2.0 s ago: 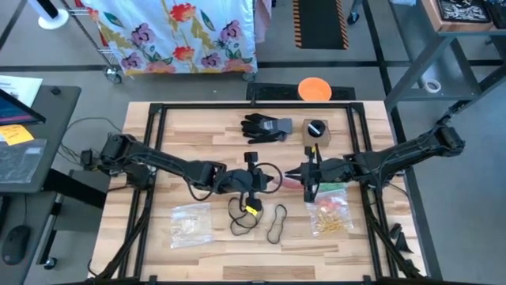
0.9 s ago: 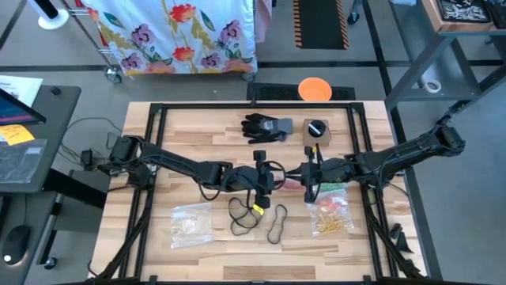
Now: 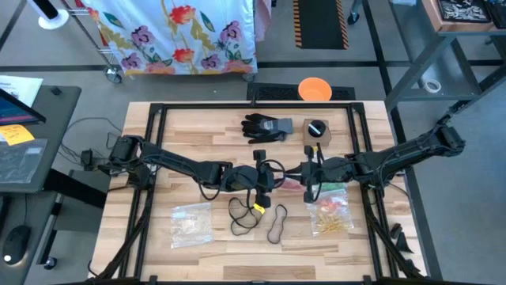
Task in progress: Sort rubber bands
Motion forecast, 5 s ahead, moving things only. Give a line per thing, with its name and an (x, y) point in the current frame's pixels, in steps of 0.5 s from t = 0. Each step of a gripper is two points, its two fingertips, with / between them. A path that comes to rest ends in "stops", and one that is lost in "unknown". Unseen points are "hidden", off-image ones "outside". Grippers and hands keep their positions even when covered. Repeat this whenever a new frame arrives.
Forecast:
clear bag of red rubber bands: (291, 180) (291, 180) (293, 171) (295, 162) (294, 164) (291, 168) stops
robot's left gripper: (283, 171)/(283, 179) (283, 176)/(283, 176) (286, 177)/(286, 177) (269, 162)/(269, 162) (276, 162)/(276, 162) (282, 167)/(282, 167) stops
robot's right gripper: (284, 175)/(284, 173) (284, 175)/(284, 174) (289, 179)/(289, 175) (320, 149)/(320, 145) (319, 159)/(319, 152) (294, 168)/(294, 154) (285, 172)/(285, 158) (285, 167)/(285, 159) stops

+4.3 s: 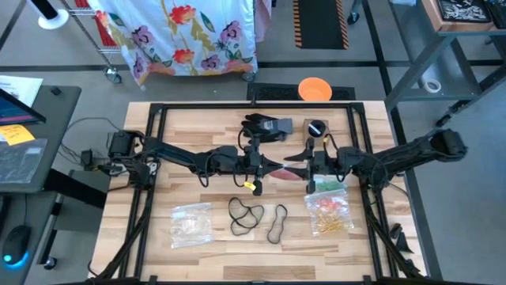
robot's left gripper: (283, 167)/(283, 167) (283, 167)/(283, 167) (283, 168)/(283, 168) (282, 167)/(282, 167) (278, 164)/(278, 164) (275, 167)/(275, 167) (275, 160)/(276, 169) (278, 160)/(278, 173) (283, 160)/(284, 173) (283, 162)/(283, 171) (283, 166)/(283, 167)

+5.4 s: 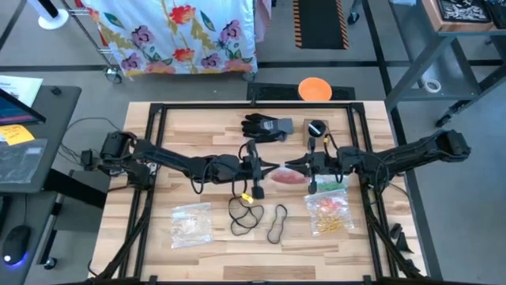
robot's left gripper: (280, 167)/(280, 167) (277, 165)/(277, 165) (277, 162)/(278, 169) (282, 159)/(285, 174) (282, 164)/(283, 168) (281, 163)/(281, 163) (275, 159)/(275, 159) (259, 154)/(259, 154) (268, 161)/(269, 164) (275, 157)/(278, 174) (280, 157)/(283, 172)

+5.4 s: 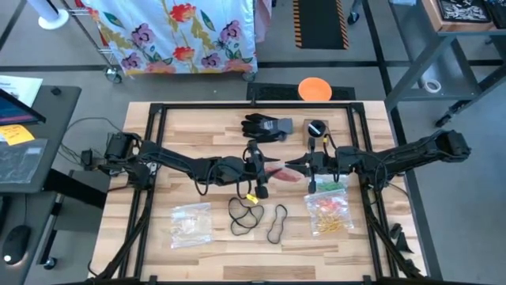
clear bag of red rubber bands: (285, 170) (284, 170) (278, 168) (271, 166) (266, 165) (267, 168) (270, 171) (274, 175) (275, 173) (289, 180) (302, 194)
robot's left gripper: (280, 160)/(282, 169) (280, 163)/(280, 163) (274, 161)/(274, 161) (263, 155)/(263, 155) (254, 152)/(254, 152) (256, 153)/(256, 153) (267, 164)/(267, 164) (270, 167)/(270, 167) (271, 166)/(271, 167) (269, 166)/(271, 179) (269, 166)/(271, 180)
robot's right gripper: (286, 165)/(286, 164) (286, 165)/(286, 163) (286, 164)/(286, 163) (286, 164)/(286, 163) (286, 164)/(286, 163) (286, 170)/(286, 162) (286, 169)/(287, 156) (283, 172)/(283, 163) (283, 166)/(283, 166) (297, 171)/(297, 171) (326, 222)/(326, 221)

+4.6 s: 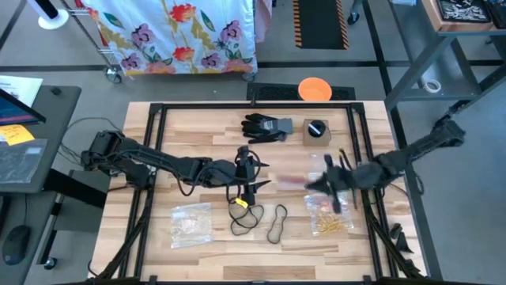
clear bag of red rubber bands: (293, 182) (304, 197) (315, 213) (327, 228) stops
clear bag of white rubber bands: (191, 226) (191, 226) (191, 226) (191, 226) (191, 226) (191, 226) (192, 226) (194, 226) (228, 222) (262, 219) (265, 223)
robot's left gripper: (269, 166)/(271, 180) (270, 165)/(272, 179) (270, 158)/(272, 172) (270, 159)/(272, 173) (265, 160)/(267, 174) (212, 174)/(216, 186) (196, 195)/(201, 205) (195, 200)/(198, 209) (231, 190)/(231, 191) (261, 207)/(261, 207) (266, 219)/(266, 219)
robot's right gripper: (302, 180)/(302, 180) (330, 229)/(330, 229) (329, 211)/(329, 211) (328, 212)/(329, 210) (325, 204)/(327, 196) (300, 194)/(301, 186) (298, 189)/(298, 181) (296, 184)/(296, 176) (285, 169)/(287, 161) (276, 183)/(276, 176) (278, 216)/(274, 209)

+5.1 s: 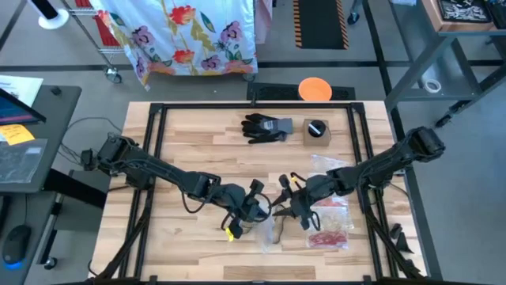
clear bag of white rubber bands: (264, 225) (264, 226) (267, 221) (267, 217) (265, 216) (268, 217) (267, 215) (266, 213) (270, 221) (272, 230) (277, 241)
robot's left gripper: (266, 218)/(266, 218) (269, 216)/(269, 216) (265, 215)/(265, 215) (267, 204)/(267, 204) (266, 201)/(266, 201) (269, 201)/(269, 201) (273, 202)/(273, 202) (270, 197)/(270, 197) (266, 189)/(266, 189) (267, 197)/(267, 197) (275, 207)/(275, 207)
robot's right gripper: (274, 215)/(271, 208) (269, 214)/(268, 211) (274, 202)/(274, 202) (280, 201)/(279, 201) (277, 189)/(277, 188) (276, 203)/(273, 193) (275, 208)/(272, 198) (278, 202)/(278, 202) (285, 211)/(285, 211) (281, 214)/(281, 214) (283, 221)/(283, 221)

